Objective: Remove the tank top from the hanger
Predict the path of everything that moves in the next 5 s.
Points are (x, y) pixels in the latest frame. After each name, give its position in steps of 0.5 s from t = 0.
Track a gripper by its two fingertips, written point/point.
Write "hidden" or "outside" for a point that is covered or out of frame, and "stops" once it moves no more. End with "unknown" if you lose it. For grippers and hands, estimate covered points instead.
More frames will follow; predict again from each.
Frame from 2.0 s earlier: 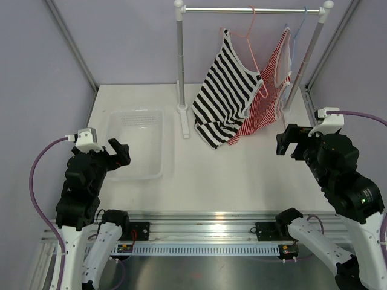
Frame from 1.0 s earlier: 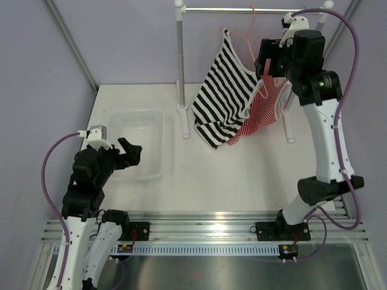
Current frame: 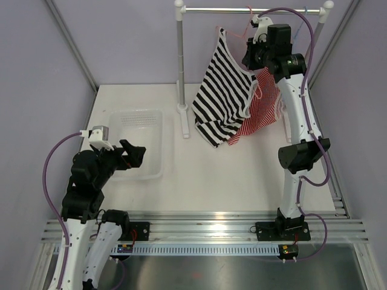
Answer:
black and white striped tank top: (223, 96) (226, 98) (229, 102) (240, 133) (245, 158) (244, 159) (241, 157) (235, 156) (238, 166) (238, 175) (229, 183)
pink wire hanger: (241, 52) (245, 57) (250, 64) (265, 105) (272, 136) (270, 136) (268, 139) (262, 143) (261, 127) (271, 90) (267, 92)
robot's left gripper: (125, 148)/(144, 147) (125, 148)/(144, 147) (125, 148)/(145, 147) (168, 128)/(189, 133) (221, 110)/(244, 118) (229, 108)/(237, 111) (224, 104)/(225, 104) (205, 106)/(206, 106) (210, 131)/(210, 131) (210, 165)/(210, 165) (189, 156)/(193, 157)
robot's right gripper: (244, 61)/(244, 61) (245, 53)/(245, 53) (252, 71)/(252, 71) (265, 118)/(265, 118) (270, 148)/(270, 148) (265, 149)/(265, 149) (264, 151)/(264, 151) (263, 157)/(263, 157) (261, 144)/(261, 144) (268, 109)/(268, 109) (262, 108)/(262, 108)

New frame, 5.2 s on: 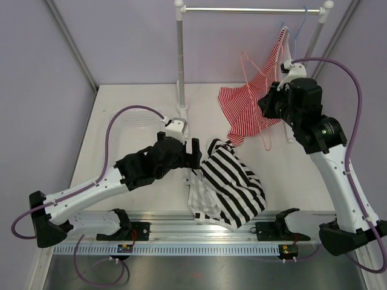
black and white striped tank top: (225, 187) (225, 187) (225, 187) (225, 187) (225, 187) (225, 187) (225, 187) (221, 185) (218, 184) (207, 167) (192, 143)
pink wire hanger: (265, 94) (258, 58) (254, 46) (251, 45) (252, 50) stops
robot's left gripper: (178, 149)/(200, 153) (137, 147)/(162, 154) (123, 157)/(147, 163) (123, 156)/(148, 160) (121, 154)/(145, 156) (116, 153)/(141, 153) (111, 153)/(135, 151) (112, 153)/(136, 151) (114, 153)/(138, 152) (126, 150)/(148, 152) (116, 150)/(139, 150)
robot's right gripper: (260, 102)/(260, 102) (257, 64)/(257, 64) (251, 53)/(251, 53) (247, 61)/(253, 60) (245, 68)/(268, 65) (254, 92)/(277, 90) (234, 143)/(251, 141) (226, 171)/(245, 173) (222, 174)/(222, 174) (205, 150)/(205, 150) (200, 138)/(200, 138)

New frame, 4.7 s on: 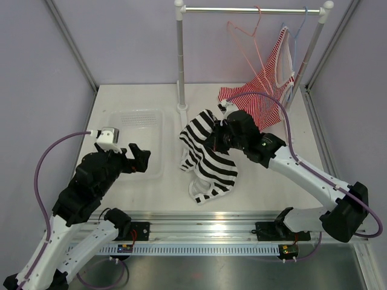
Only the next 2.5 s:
black and white striped tank top: (208, 156) (177, 132) (149, 113) (139, 137) (139, 145) (140, 144)
robot's left gripper: (127, 149)/(149, 151) (103, 152)/(126, 149) (92, 156)/(114, 148) (87, 158)/(109, 149) (85, 158)/(108, 148) (88, 151)/(114, 143)
robot's right gripper: (206, 143)/(206, 143) (187, 118)/(187, 118) (141, 100)/(141, 100) (135, 126)/(136, 126) (139, 130)/(159, 122) (249, 117)/(274, 118)

